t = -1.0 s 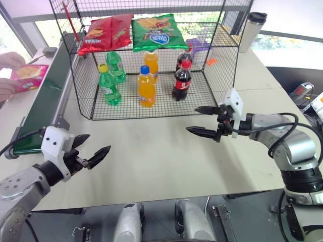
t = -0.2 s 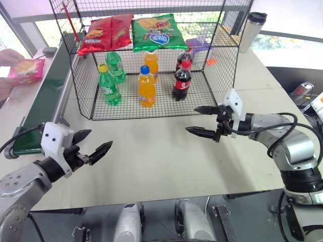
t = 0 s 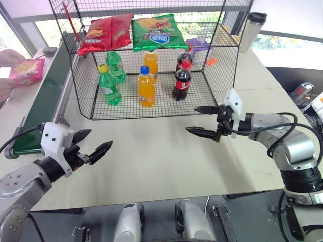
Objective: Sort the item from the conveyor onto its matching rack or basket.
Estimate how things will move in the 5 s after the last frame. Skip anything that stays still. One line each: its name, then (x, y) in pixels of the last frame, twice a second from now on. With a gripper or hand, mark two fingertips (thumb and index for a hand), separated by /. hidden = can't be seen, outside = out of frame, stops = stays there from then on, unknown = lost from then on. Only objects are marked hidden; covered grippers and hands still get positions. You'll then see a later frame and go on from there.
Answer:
pink chip bag: (27, 72) (31, 51) (67, 48) (54, 66) (49, 82) (40, 102) (34, 109) (41, 98) (54, 78) (82, 60) (117, 56)
left gripper: (92, 130)/(113, 141) (91, 127)/(113, 138) (89, 126)/(111, 138) (50, 121)/(72, 129) (14, 102)/(19, 121) (20, 105)/(24, 122) (29, 113)/(33, 119) (33, 101)/(35, 104) (38, 77)/(42, 80) (61, 56)/(64, 59) (102, 57)/(105, 60)
right gripper: (194, 109)/(185, 128) (192, 108)/(183, 127) (192, 107)/(183, 126) (181, 99)/(173, 117) (154, 85)/(150, 108) (159, 88)/(153, 111) (162, 88)/(155, 110) (167, 85)/(160, 106) (174, 80)/(167, 99) (178, 76)/(173, 93) (173, 74)/(163, 90)
hand on the left: (17, 62)/(25, 59) (20, 47)/(29, 41) (59, 34)/(66, 33) outside outside outside outside outside outside outside outside
hand on the right: (19, 81)/(16, 85) (28, 62)/(23, 66) (56, 49)/(58, 54) outside outside outside outside outside outside outside outside

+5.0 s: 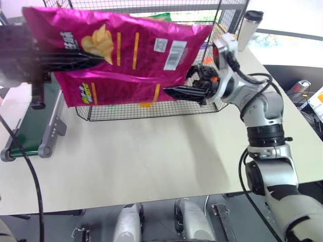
pink chip bag: (117, 56) (124, 68) (162, 60) (217, 44) (211, 32) (206, 19) (199, 24) (195, 30) (194, 30) (197, 31) (202, 32)
left gripper: (102, 57)/(105, 60) (105, 63)/(108, 65) (86, 60)/(95, 73) (84, 62)/(97, 79) (100, 68)/(116, 83) (117, 75)/(135, 88) (118, 79)/(136, 92) (118, 82)/(136, 94) (118, 84)/(135, 96) (116, 87)/(134, 99) (115, 89)/(132, 101)
right gripper: (173, 74)/(163, 90) (160, 74)/(155, 76) (188, 65)/(184, 67) (233, 49)/(229, 51) (224, 35)/(221, 38) (216, 21)/(213, 24) (207, 25)/(205, 29) (199, 30)/(197, 35) (194, 30)/(192, 35) (200, 26)/(193, 38) (209, 23)/(195, 44)

